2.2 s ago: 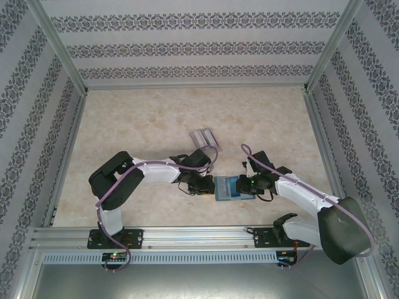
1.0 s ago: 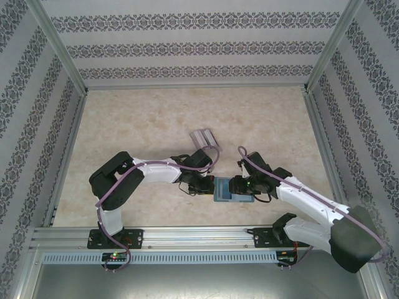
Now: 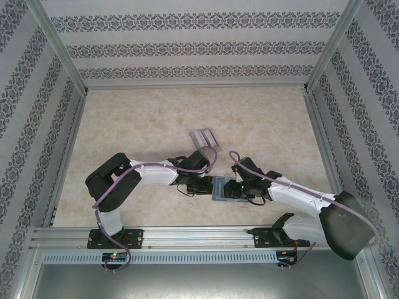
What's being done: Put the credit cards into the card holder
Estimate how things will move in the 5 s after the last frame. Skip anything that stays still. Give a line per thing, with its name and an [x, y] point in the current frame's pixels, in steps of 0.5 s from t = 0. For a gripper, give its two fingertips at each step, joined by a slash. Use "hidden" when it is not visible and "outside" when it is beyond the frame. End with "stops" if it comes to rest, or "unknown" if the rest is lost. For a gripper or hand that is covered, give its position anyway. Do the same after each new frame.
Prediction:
robot's left gripper: [211, 193]/[211, 193] [209, 192]/[210, 192] [209, 193]/[210, 193] [208, 192]/[209, 192] [206, 191]/[206, 191] [206, 191]/[206, 191] [196, 181]/[197, 181] [172, 170]/[176, 168] [166, 168]/[178, 163] [152, 173]/[170, 168] [151, 175]/[168, 171]
robot's right gripper: [226, 193]/[232, 193] [228, 178]/[236, 180] [237, 193]/[248, 198] [236, 192]/[242, 195] [238, 189]/[247, 193] [234, 188]/[243, 191] [225, 187]/[233, 188] [213, 185]/[221, 186] [208, 158]/[219, 156] [196, 145]/[208, 141] [200, 142]/[211, 136]

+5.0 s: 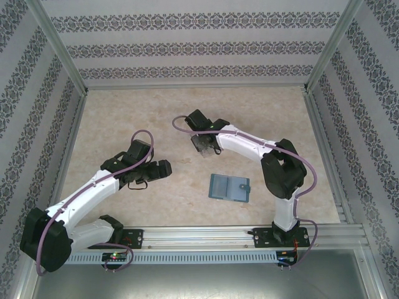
pale pink patterned credit card: hidden hidden hidden hidden hidden hidden hidden hidden [226, 174] [232, 187] [231, 189]
robot's left gripper: [151, 175]/[168, 171] [149, 176]/[167, 171] [152, 176]/[170, 172] [154, 176]/[171, 173] [155, 175]/[172, 172] [154, 174]/[171, 171] [154, 175]/[170, 171] [160, 180]/[175, 178] [182, 190]/[197, 192] [200, 193]/[210, 194] [200, 193]/[210, 194]
robot's right gripper: [200, 143]/[211, 137] [204, 140]/[207, 138] [202, 141]/[203, 141] [202, 141]/[205, 139] [201, 143]/[205, 140] [198, 144]/[202, 141] [200, 144]/[201, 144] [206, 142]/[206, 142] [234, 176]/[235, 176] [236, 188]/[237, 188] [238, 186]/[239, 186]

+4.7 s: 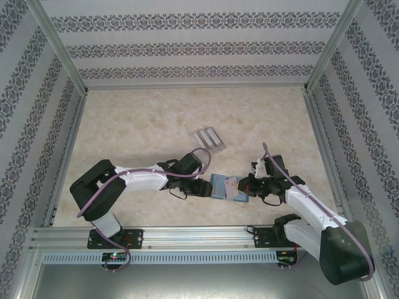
pale pink patterned credit card: [231, 188] [231, 190] [231, 189] [232, 189] [232, 188] [230, 186] [228, 187] [221, 187] [219, 187] stops
robot's left gripper: [200, 193]/[210, 194] [201, 193]/[210, 194] [200, 193]/[209, 193] [201, 192]/[209, 192] [202, 191]/[209, 191] [204, 191]/[207, 191] [205, 191]/[207, 191] [206, 191]/[207, 191] [206, 191]/[206, 191] [205, 191]/[205, 191] [199, 190]/[200, 190]
robot's right gripper: [237, 188]/[237, 188] [237, 191]/[237, 191] [238, 186]/[238, 186] [238, 189]/[238, 189] [237, 189]/[237, 189] [236, 187]/[237, 187] [233, 189]/[234, 189] [228, 191]/[228, 191] [222, 189]/[223, 189] [231, 184]/[238, 185] [232, 187]/[243, 189]

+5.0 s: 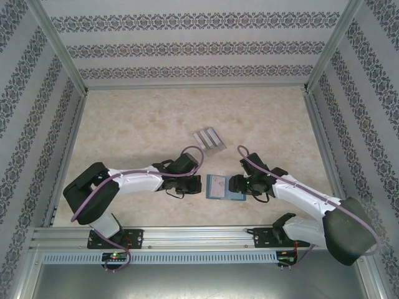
teal card holder wallet: [226, 188] [213, 186] [213, 186] [209, 188] [202, 190] [195, 192] [187, 190] [182, 188] stops
pale pink patterned credit card: [218, 187] [204, 186] [204, 186] [200, 187] [193, 189] [186, 191] [179, 190] [175, 189] hidden hidden hidden
robot's left gripper: [199, 190]/[200, 190] [181, 187]/[190, 186] [185, 191]/[197, 189] [191, 188]/[198, 186] [186, 186]/[195, 184] [170, 193]/[185, 189] [171, 185]/[181, 181] [170, 185]/[180, 182] [172, 175]/[179, 173] [182, 174]/[185, 173] [185, 177]/[189, 176]
robot's right gripper: [232, 187]/[243, 189] [219, 186]/[229, 187] [225, 184]/[235, 186] [220, 184]/[231, 186] [211, 188]/[222, 186] [208, 189]/[215, 188] [200, 188]/[204, 188] [188, 184]/[194, 185] [186, 180]/[192, 182] [197, 180]/[204, 181] [205, 183]/[213, 183]

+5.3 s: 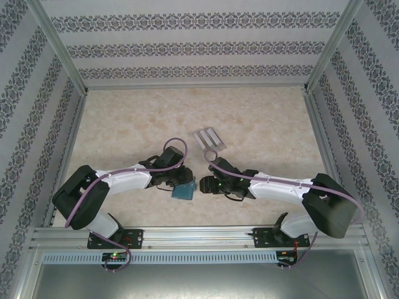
teal card holder wallet: [183, 188] [183, 187] [183, 187] [184, 187] [187, 187] [192, 188] stops
robot's left gripper: [187, 179]/[191, 178] [178, 174]/[183, 171] [167, 186]/[174, 185] [168, 188]/[176, 186] [172, 187]/[178, 186] [180, 190]/[184, 189] [181, 191]/[184, 190] stops
robot's right gripper: [203, 186]/[213, 186] [193, 190]/[204, 189] [186, 185]/[198, 184] [198, 183]/[207, 183] [203, 184]/[204, 184] [199, 183]/[199, 183] [197, 185]/[199, 186] [195, 184]/[200, 184] [197, 186]/[203, 186] [193, 183]/[202, 183] [201, 183]/[206, 182]

